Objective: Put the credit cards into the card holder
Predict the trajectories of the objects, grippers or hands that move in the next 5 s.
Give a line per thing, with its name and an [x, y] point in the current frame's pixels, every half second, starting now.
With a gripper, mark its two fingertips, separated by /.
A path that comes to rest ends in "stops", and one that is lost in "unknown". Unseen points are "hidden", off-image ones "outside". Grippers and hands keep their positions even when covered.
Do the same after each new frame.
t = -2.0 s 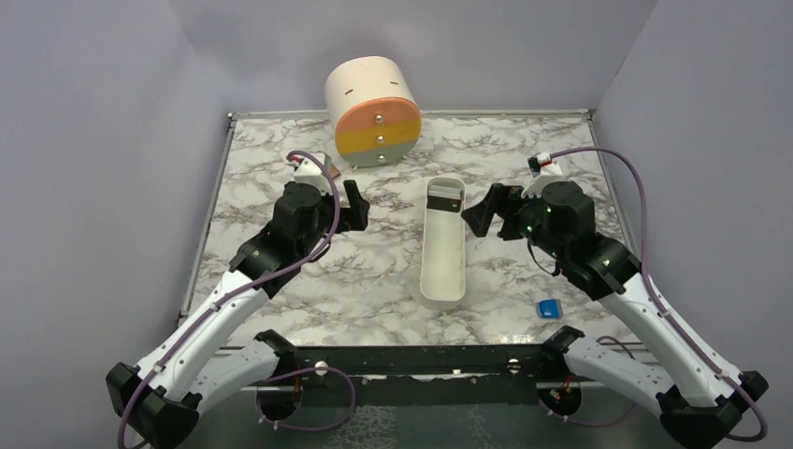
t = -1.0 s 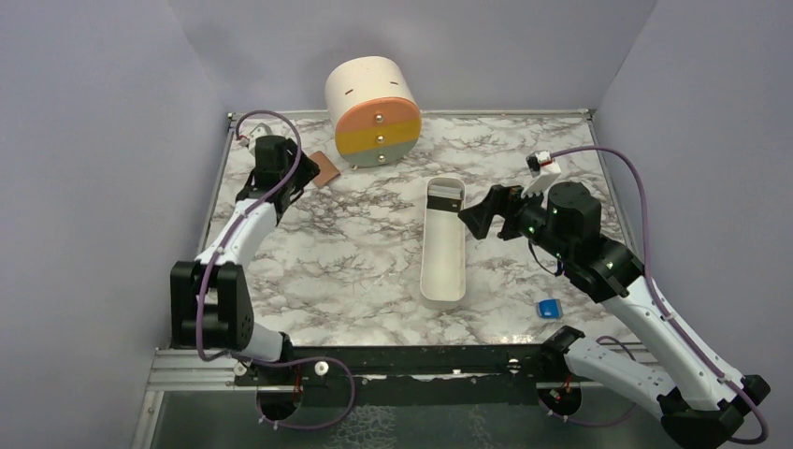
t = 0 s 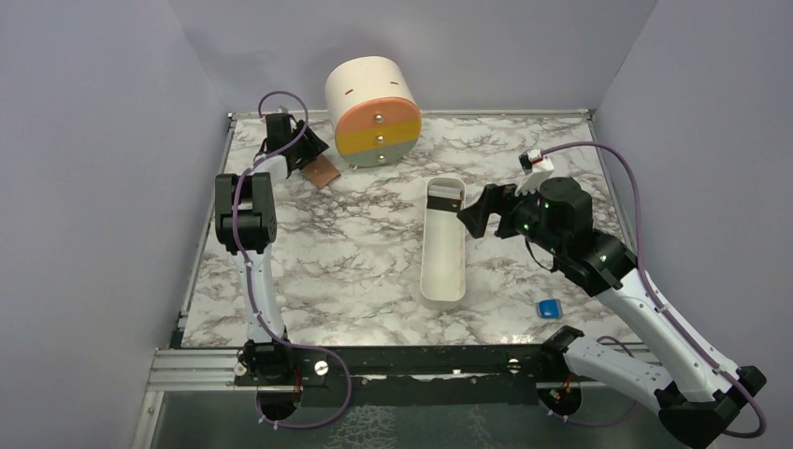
brown leather card holder: [320, 170] [320, 191] [323, 222] [335, 251] [352, 273] [357, 277] [362, 273] [366, 270] [367, 269] stops
robot's left gripper: [312, 157]/[324, 147] [310, 178]/[322, 169] [312, 210]/[324, 200] [331, 236]/[343, 226] [345, 258]/[361, 248] [335, 270]/[349, 261] [339, 290]/[348, 283] [348, 275]/[356, 269] [348, 274]/[356, 268] [348, 275]/[356, 269] [345, 258]/[358, 250]
robot's right gripper: [461, 211]/[495, 205] [470, 218]/[504, 214] [474, 229]/[506, 226] [470, 232]/[500, 229] [460, 242]/[481, 241] [440, 242]/[449, 242] [390, 245]/[399, 242] [367, 251]/[377, 247] [368, 261]/[378, 256] [371, 266]/[378, 263] [377, 259]/[379, 258]

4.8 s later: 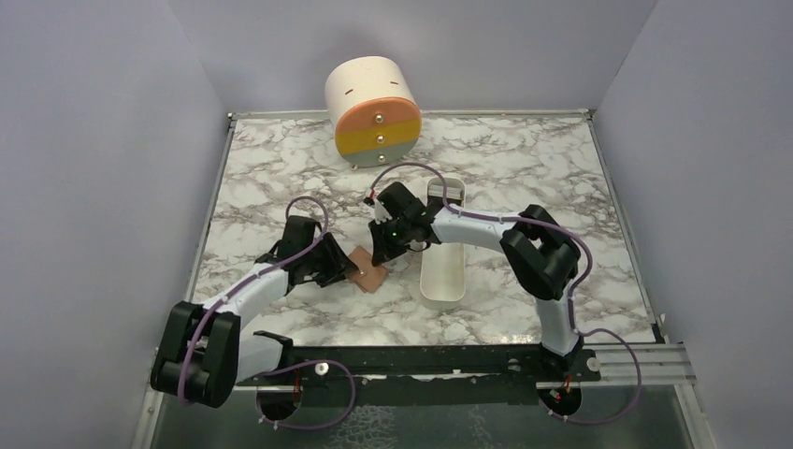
brown leather card holder: [365, 269] [372, 254] [374, 252] [376, 257] [376, 262] [376, 268] [375, 271] [377, 272] [377, 272] [376, 270] [375, 265]
robot's left gripper: [346, 274]/[357, 267] [353, 248]/[367, 240] [362, 264]/[374, 256] [365, 269]/[373, 264] [360, 268]/[363, 266] [357, 268]/[362, 266] [355, 279]/[364, 274] [355, 278]/[368, 271] [354, 286]/[371, 278] [359, 281]/[359, 281] [363, 269]/[363, 269]
robot's right gripper: [374, 264]/[376, 263] [382, 248]/[384, 248] [379, 246]/[380, 245] [381, 259]/[382, 259] [382, 265]/[383, 265] [383, 268]/[385, 268] [385, 271]/[386, 270] [387, 269]/[389, 269] [387, 270]/[389, 269] [386, 269]/[390, 269] [384, 266]/[398, 261]

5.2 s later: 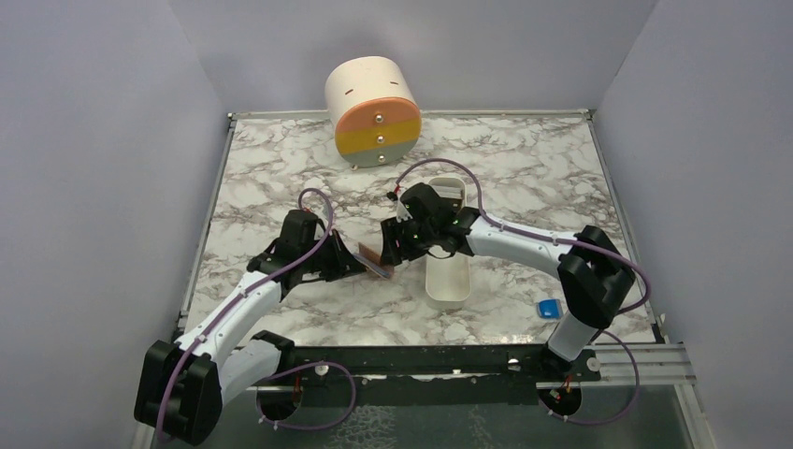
robot's left gripper: [364, 269]/[364, 268] [363, 271]/[364, 270] [350, 273]/[353, 271] [343, 272]/[353, 265] [336, 276]/[348, 268] [344, 270]/[352, 265] [353, 259]/[353, 259] [356, 261]/[356, 261] stops
robot's right gripper: [382, 263]/[396, 257] [375, 254]/[384, 250] [387, 252]/[389, 251] [386, 253]/[388, 253] [389, 253]/[391, 253] [387, 255]/[388, 255] [385, 256]/[394, 254] [377, 246]/[390, 242] [363, 267]/[379, 262] [363, 274]/[378, 270] [362, 275]/[377, 272]

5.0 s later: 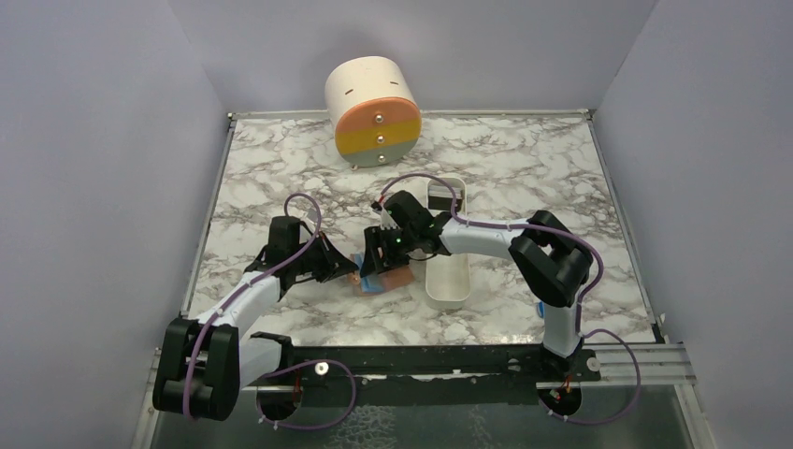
robot's right gripper: [362, 275]/[377, 272] [367, 277]/[376, 275] [369, 278]/[376, 277] [370, 278]/[377, 277] [380, 269]/[391, 266] [376, 254]/[385, 252] [368, 268]/[379, 265] [372, 271]/[387, 267] [373, 268]/[388, 263] [386, 219]/[397, 209] [433, 180]/[444, 168]

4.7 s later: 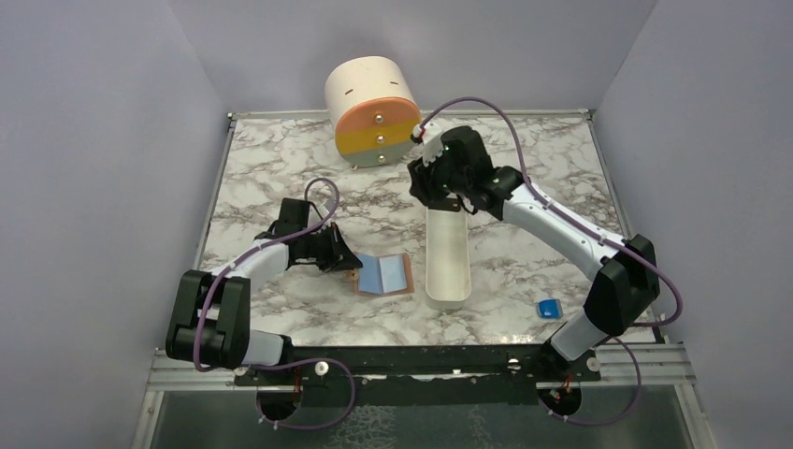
white oblong tray: [447, 241] [447, 241] [447, 241] [447, 241] [447, 235] [448, 230] [448, 225] stops
black credit card: [445, 203] [445, 203] [445, 203] [445, 203] [446, 200] [448, 196] [449, 194] [450, 193] [450, 191] [453, 180] [437, 198]
robot's right gripper: [410, 192]/[422, 183] [440, 186]/[449, 173] [438, 199]/[443, 185] [439, 202]/[443, 188] [442, 196]/[446, 184] [444, 191]/[446, 185] [446, 189]/[446, 187] [448, 186]/[449, 185] [451, 186]/[451, 185] [457, 176]/[458, 175] [451, 179]/[452, 179]

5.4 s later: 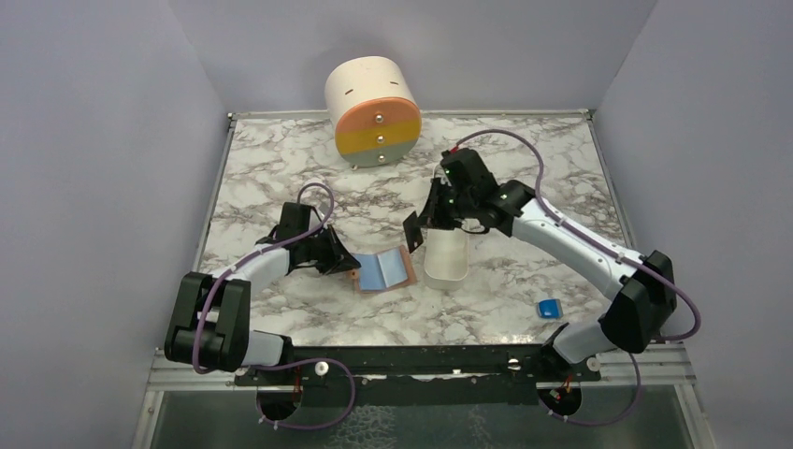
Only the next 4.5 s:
black credit card: [413, 231] [387, 259] [384, 261] [385, 271] stops
robot's right gripper: [418, 223]/[419, 224] [391, 248]/[393, 248] [386, 250]/[388, 250] [386, 265]/[387, 264] [388, 265]/[390, 264] stops

